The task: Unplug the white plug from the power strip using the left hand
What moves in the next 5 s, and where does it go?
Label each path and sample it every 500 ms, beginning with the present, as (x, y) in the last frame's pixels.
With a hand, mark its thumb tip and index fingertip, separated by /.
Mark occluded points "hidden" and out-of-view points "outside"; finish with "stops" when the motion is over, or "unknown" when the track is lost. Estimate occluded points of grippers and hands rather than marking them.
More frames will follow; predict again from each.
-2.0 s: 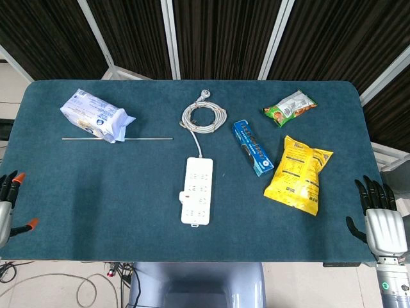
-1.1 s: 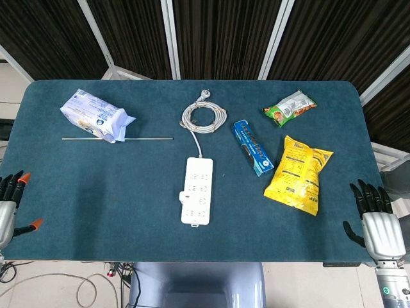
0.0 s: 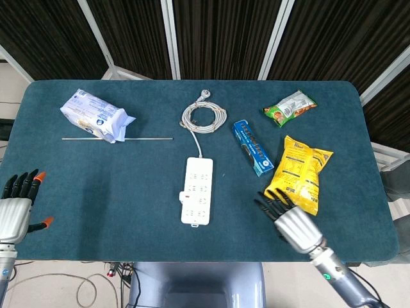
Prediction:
left robot hand: (51, 219)/(44, 173) (63, 205)/(60, 160) (92, 200)/(96, 158) (118, 201)/(126, 160) (137, 200)/(149, 163) (152, 205)/(165, 171) (166, 204)/(177, 175) (178, 203)/(188, 178) (183, 205)/(192, 184) (185, 207)/(193, 189) (187, 206)/(195, 189)
right robot hand: (279, 235)/(255, 200) (238, 244)/(215, 222) (230, 247)/(205, 225) (223, 247)/(198, 223) (219, 248)/(193, 225) (219, 249)/(193, 225) (219, 249)/(194, 226) (220, 249)/(195, 226) (221, 250)/(196, 227) stops

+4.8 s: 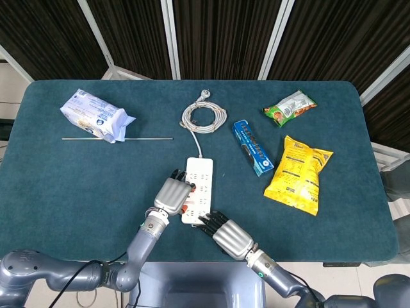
white plug: (185, 197) (186, 197) (188, 196) (188, 196) (190, 195) (189, 195) (188, 195) (191, 195) (190, 194) (192, 194) (193, 193)
left robot hand: (186, 207)/(194, 189) (188, 205)/(195, 189) (189, 204)/(196, 189) (190, 204)/(197, 189) (190, 203)/(197, 189) (190, 203)/(196, 188) (188, 203)/(193, 188) (192, 202)/(197, 188) stops

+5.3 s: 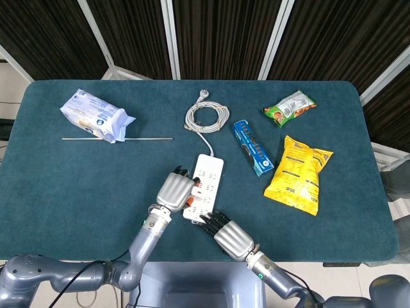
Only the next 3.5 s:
white plug: (193, 192) (194, 189) (190, 183) (174, 179) (163, 179) (153, 179) stops
left robot hand: (192, 200)/(197, 184) (193, 195)/(198, 181) (188, 190)/(193, 175) (168, 185)/(174, 170) (157, 185)/(162, 170) (145, 186)/(150, 168) (137, 186)/(141, 159) (120, 188)/(121, 154)
right robot hand: (225, 250)/(198, 225) (225, 250)/(198, 225) (225, 250)/(199, 224) (228, 239)/(205, 211) (242, 222)/(220, 189) (255, 204)/(239, 174) (271, 191)/(258, 166) (296, 190)/(290, 161)

